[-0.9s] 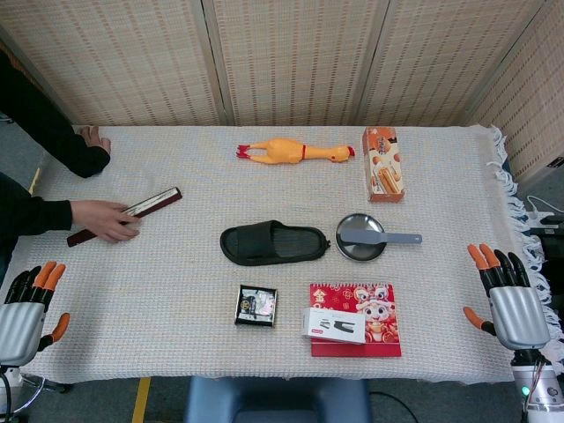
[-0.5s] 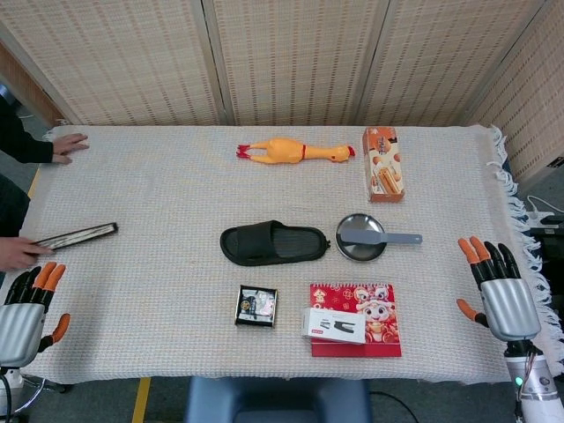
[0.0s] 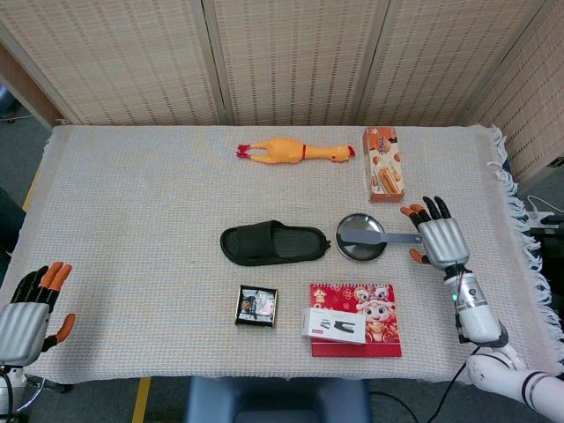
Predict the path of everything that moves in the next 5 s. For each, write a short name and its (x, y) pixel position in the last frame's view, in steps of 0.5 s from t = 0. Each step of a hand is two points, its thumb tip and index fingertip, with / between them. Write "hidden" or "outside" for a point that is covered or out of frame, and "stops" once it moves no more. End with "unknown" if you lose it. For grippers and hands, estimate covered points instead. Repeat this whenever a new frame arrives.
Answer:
grey-blue shoe brush: (381, 237) (381, 237) (381, 237) (381, 237) (380, 236) (372, 229) (351, 220) (324, 222) (313, 232) (310, 235) (310, 235)
left robot hand: (71, 315)/(70, 265) (70, 316)/(66, 267) (65, 315)/(64, 268) (62, 315)/(60, 267) (61, 314)/(59, 266) (61, 315)/(60, 267) (63, 317)/(62, 269) (63, 320)/(62, 271) stops
right robot hand: (411, 251)/(402, 209) (379, 249)/(370, 212) (366, 247)/(358, 220) (362, 247)/(357, 222) (362, 245)/(357, 222) (356, 238)/(352, 216) (333, 233)/(326, 209) (300, 238)/(291, 216) (289, 247)/(282, 226) (286, 251)/(279, 230) (286, 251)/(279, 231)

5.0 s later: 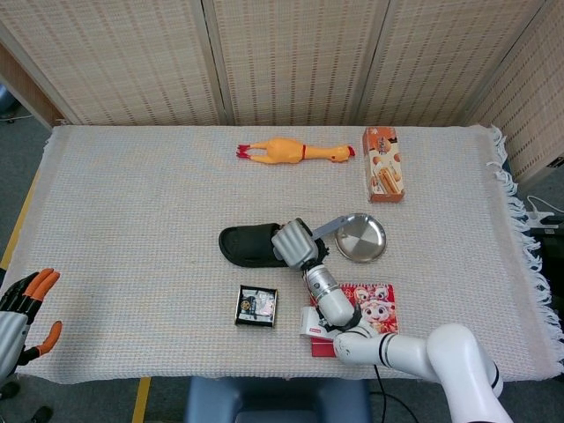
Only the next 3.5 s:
grey-blue shoe brush: (310, 235) (315, 236) (314, 237) (316, 233) (355, 229) (389, 234) (385, 235) (381, 232)
left robot hand: (59, 323)/(58, 273) (58, 323)/(57, 273) (59, 323)/(58, 274) (59, 323)/(59, 274) (64, 324)/(65, 275) (68, 322)/(71, 275) stops
right robot hand: (286, 251)/(279, 231) (291, 252)/(284, 231) (290, 253)/(283, 231) (290, 249)/(282, 228) (327, 243)/(320, 222) (360, 245)/(354, 226) (358, 247)/(353, 228) (356, 245)/(350, 210)

